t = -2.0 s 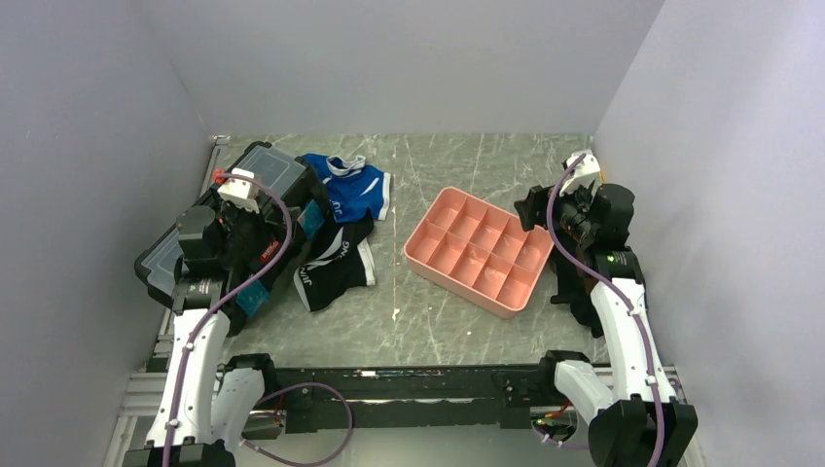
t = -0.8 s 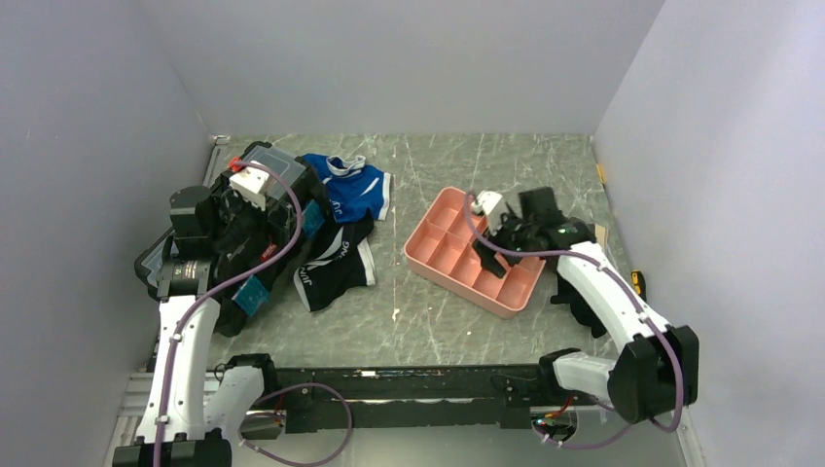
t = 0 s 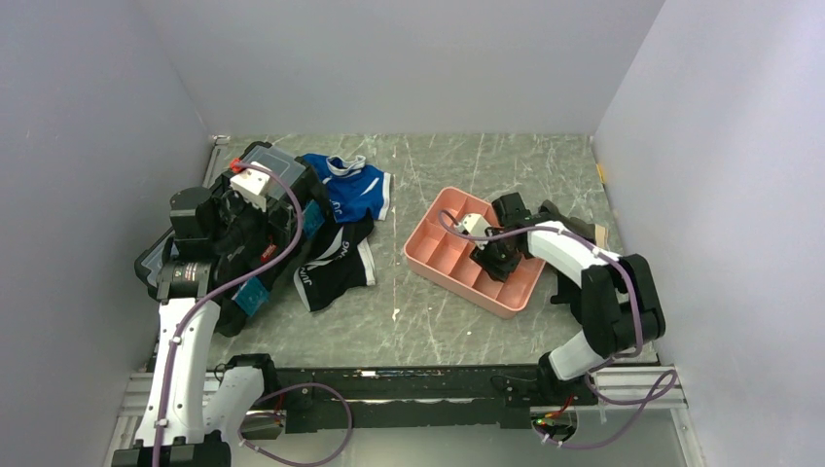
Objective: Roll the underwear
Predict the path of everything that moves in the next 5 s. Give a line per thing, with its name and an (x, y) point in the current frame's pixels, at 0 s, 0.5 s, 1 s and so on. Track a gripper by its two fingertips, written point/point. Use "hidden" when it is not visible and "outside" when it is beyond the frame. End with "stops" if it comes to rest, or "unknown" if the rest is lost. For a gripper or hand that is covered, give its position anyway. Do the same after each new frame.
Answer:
pink divided tray: (478, 250) (472, 235) (467, 199) (484, 182) (501, 174) stops
black underwear with white trim: (335, 262) (335, 262) (335, 262) (335, 262) (335, 262) (335, 262) (335, 262) (335, 262) (354, 269) (410, 290) (425, 297)
robot's left gripper: (267, 195)/(303, 216) (271, 196)/(306, 218) (278, 196)/(311, 219) (280, 196)/(313, 220) (284, 197)/(316, 221) (287, 199)/(319, 223) (335, 226)/(354, 258) (352, 274)/(360, 300) (369, 287)/(369, 287) (451, 297)/(450, 301) (405, 250)/(412, 274)
robot's right gripper: (493, 277)/(500, 265) (488, 247)/(488, 247) (482, 211)/(482, 210) (495, 192)/(495, 191) (528, 190)/(535, 178) (531, 170)/(549, 148) (520, 193)/(544, 173) (520, 238)/(543, 221) (523, 250)/(547, 234) (521, 250)/(544, 235) (518, 251)/(540, 236)

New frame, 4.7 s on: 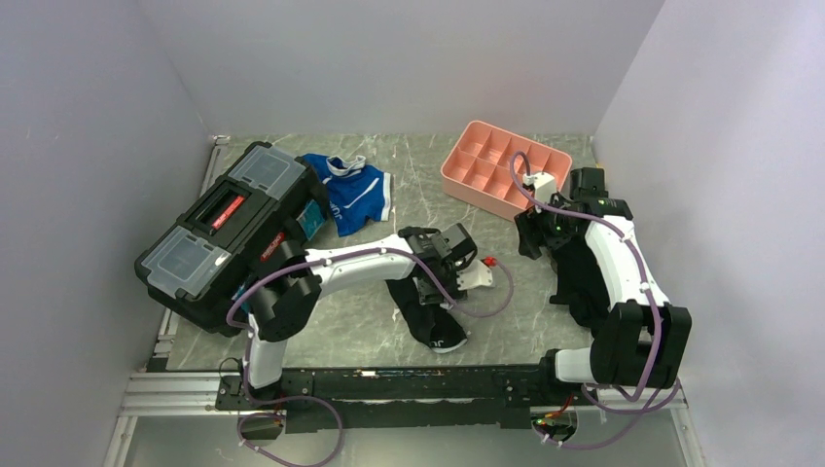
blue underwear with white trim: (347, 190) (347, 190) (342, 184) (338, 178) stops
robot's left gripper: (432, 280)/(433, 300) (386, 223)/(397, 245) (363, 208)/(375, 222) (349, 184)/(362, 196) (327, 153)/(351, 171) (321, 140)/(353, 159) (306, 185)/(337, 208) (325, 213)/(347, 243) (403, 248)/(414, 272) (413, 266)/(423, 278) (418, 266)/(422, 270)
robot's right gripper: (520, 251)/(544, 236) (514, 253)/(536, 240) (511, 254)/(532, 240) (511, 255)/(533, 241) (501, 260)/(520, 245) (458, 295)/(467, 273) (443, 289)/(446, 281) (435, 250)/(436, 245) (476, 249)/(483, 242) (495, 252)/(503, 245) (492, 257)/(500, 251)

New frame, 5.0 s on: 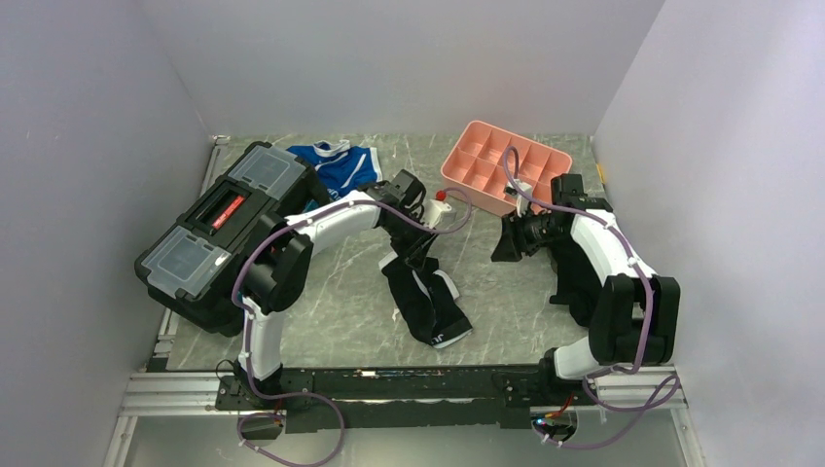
black underwear with white trim: (425, 298) (425, 298) (425, 298) (427, 259) (405, 266) (405, 274) (405, 278) (404, 280) (403, 282) (402, 283) (413, 274)
robot's left gripper: (418, 264)/(422, 270) (418, 261)/(427, 275) (420, 271)/(420, 271) (427, 208)/(427, 208) (406, 269)/(406, 281) (373, 260)/(380, 288) (295, 244)/(316, 270) (291, 253)/(312, 278) (297, 255)/(316, 279) (305, 253)/(323, 276) (366, 266)/(371, 298)
robot's right gripper: (492, 257)/(500, 251) (491, 259)/(499, 253) (490, 262)/(498, 256) (489, 250)/(497, 245) (488, 243)/(496, 236) (459, 262)/(465, 253) (412, 277)/(417, 262) (410, 290)/(414, 273) (421, 292)/(423, 283) (428, 296)/(428, 292) (448, 257)/(448, 257)

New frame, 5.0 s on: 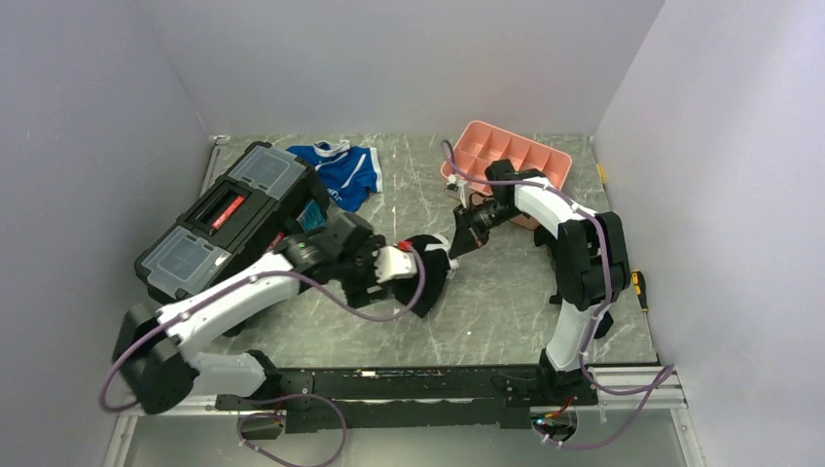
black underwear with white trim: (414, 273) (420, 271) (420, 270) (418, 256) (426, 244) (432, 264) stops
robot's left gripper: (370, 267)/(375, 299) (433, 283)/(436, 311) (429, 303)/(432, 324) (423, 296)/(423, 296) (400, 220)/(400, 220) (404, 261)/(404, 261) (405, 258)/(405, 258) (409, 253)/(409, 253) (409, 257)/(409, 257) (407, 257)/(407, 257) (401, 249)/(401, 249)
robot's right gripper: (449, 256)/(449, 256) (458, 258)/(458, 257) (458, 257)/(458, 257) (460, 255)/(461, 255) (469, 222)/(469, 222) (478, 254)/(478, 254) (474, 251)/(479, 254) (473, 244)/(479, 239) (462, 261)/(466, 249) (460, 262)/(462, 257) (464, 251)/(464, 251)

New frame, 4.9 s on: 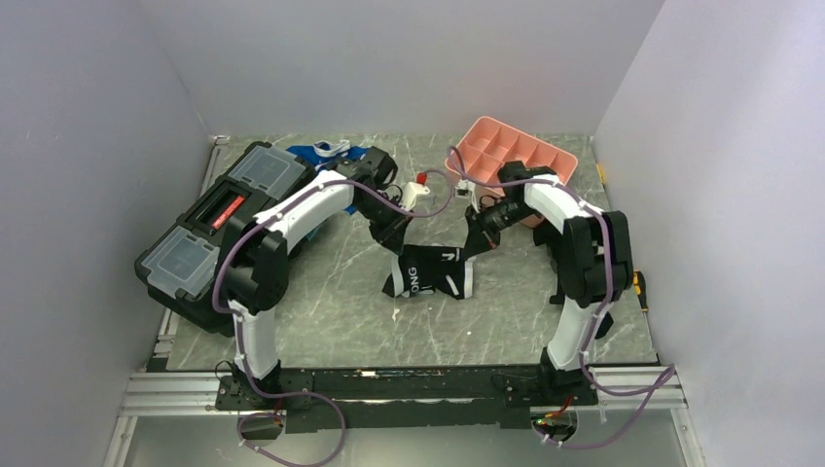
black underwear with white trim: (429, 270) (431, 243) (442, 271) (453, 300) (439, 289) stops
robot's left gripper: (402, 253)/(402, 253) (397, 202)/(397, 202) (409, 238)/(409, 238) (400, 256)/(400, 256) (384, 221)/(392, 232) (358, 211)/(378, 232) (387, 289)/(388, 309) (393, 323)/(391, 339) (384, 331)/(382, 345) stops
robot's right gripper: (463, 255)/(463, 255) (472, 199)/(472, 199) (484, 218)/(484, 218) (501, 238)/(501, 237) (454, 211)/(460, 203) (456, 220)/(472, 206) (429, 219)/(437, 213) (413, 235)/(418, 230) (407, 235)/(413, 233) (405, 231)/(413, 230) (408, 223)/(417, 221)

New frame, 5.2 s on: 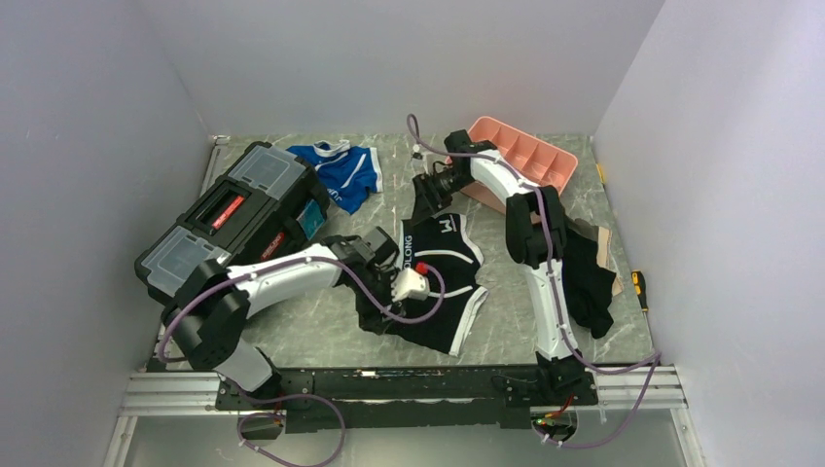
robot's left gripper: (381, 309)/(382, 333) (393, 263)/(400, 276) (403, 267)/(409, 275) (409, 292)/(412, 305) (449, 317)/(446, 340) (456, 348)/(449, 370) (460, 358)/(451, 379) (460, 352)/(453, 377) (456, 306)/(453, 341) (426, 270)/(426, 307) (387, 240)/(396, 275)
robot's right gripper: (412, 222)/(421, 218) (451, 219)/(460, 214) (462, 252)/(470, 246) (453, 238)/(461, 235) (450, 241)/(460, 239) (451, 236)/(462, 233) (451, 235)/(463, 230) (452, 237)/(463, 229) (455, 231)/(466, 219) (457, 261)/(467, 251) (454, 266)/(466, 257)

